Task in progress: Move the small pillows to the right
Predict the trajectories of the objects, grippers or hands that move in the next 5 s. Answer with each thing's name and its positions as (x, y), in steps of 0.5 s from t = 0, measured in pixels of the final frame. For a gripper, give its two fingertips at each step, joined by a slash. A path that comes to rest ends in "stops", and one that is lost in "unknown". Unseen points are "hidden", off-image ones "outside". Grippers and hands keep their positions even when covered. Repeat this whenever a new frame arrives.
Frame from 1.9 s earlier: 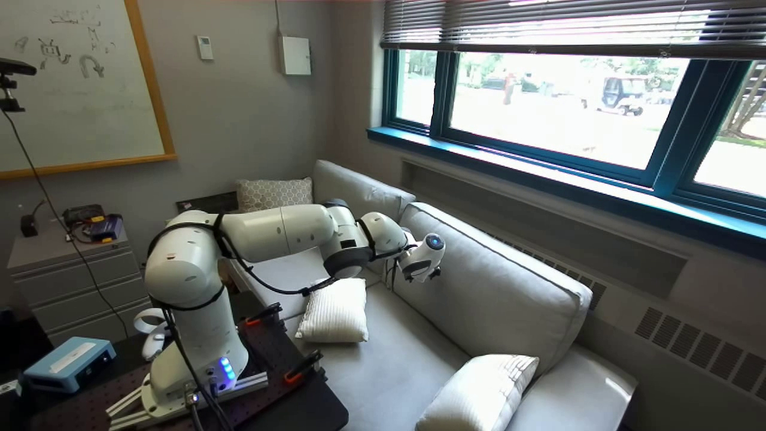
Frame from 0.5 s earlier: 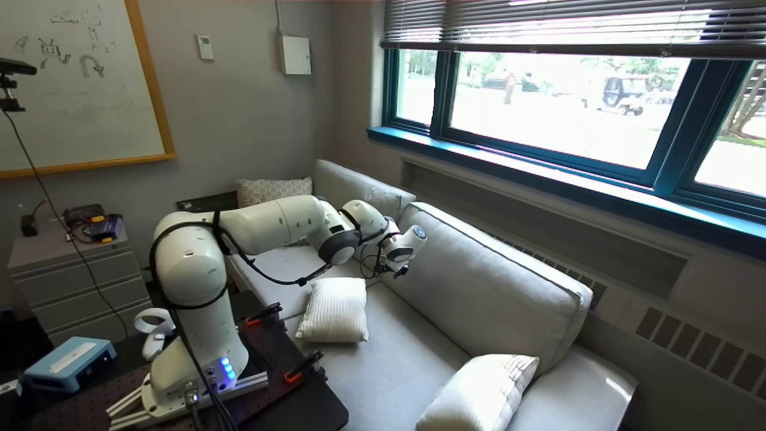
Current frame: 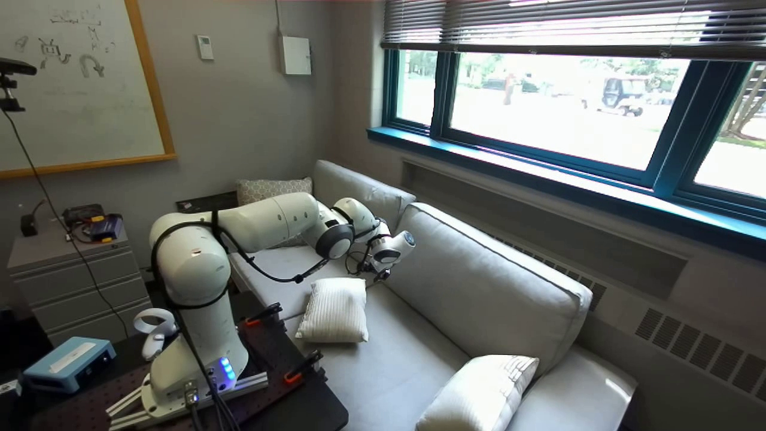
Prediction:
gripper: (359, 274)/(374, 280) (351, 282)/(367, 290) (360, 295)/(377, 304) (351, 289)/(367, 297) (345, 289)/(361, 298) (352, 294)/(369, 300) (349, 290)/(366, 296) (349, 291)/(367, 296) (333, 299)/(349, 304) (332, 303)/(344, 307) (338, 303)/(340, 304)

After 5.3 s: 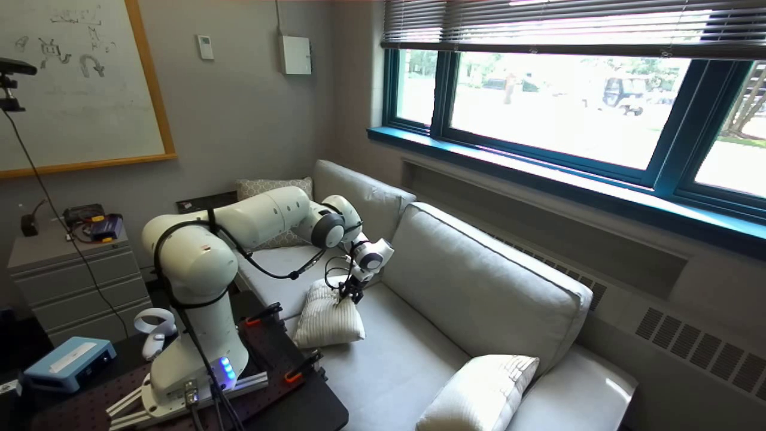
small white striped pillow: (328, 315) (337, 310) (351, 308) (358, 304) (360, 300) (368, 307) (382, 323) (396, 337) (404, 346) (408, 352) (420, 355)
gripper: (340, 302)/(341, 303) (355, 300)/(356, 300) (365, 296)/(366, 296) (361, 290)/(362, 290) (352, 288)/(353, 288) (356, 285)/(356, 285) (372, 306)/(373, 306) (393, 320)/(394, 320) (399, 331)/(400, 331) (405, 334)/(406, 335) (418, 339)/(419, 339)

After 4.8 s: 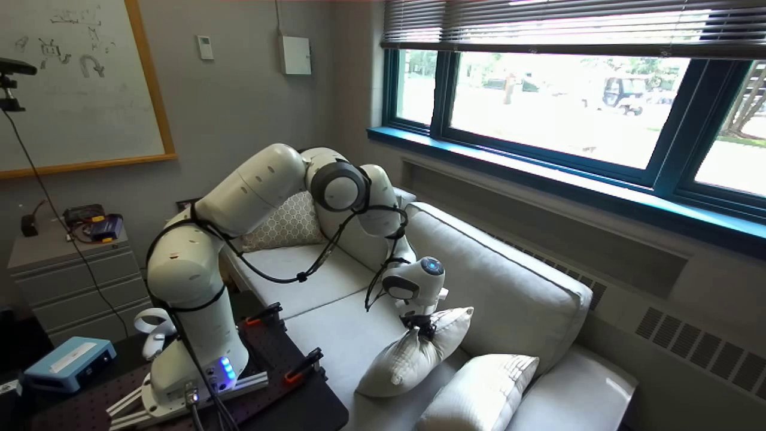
small white striped pillow: (415, 353) (427, 357) (433, 361) stops
gripper: (413, 336)/(414, 337) (424, 342)/(425, 342) (432, 341)/(433, 341) (429, 350)/(429, 350) (432, 354)/(433, 355) (433, 358)/(444, 364) (432, 360)/(454, 376) (432, 358)/(454, 373) (435, 342)/(459, 355) (428, 343)/(454, 356) (395, 323)/(420, 328)

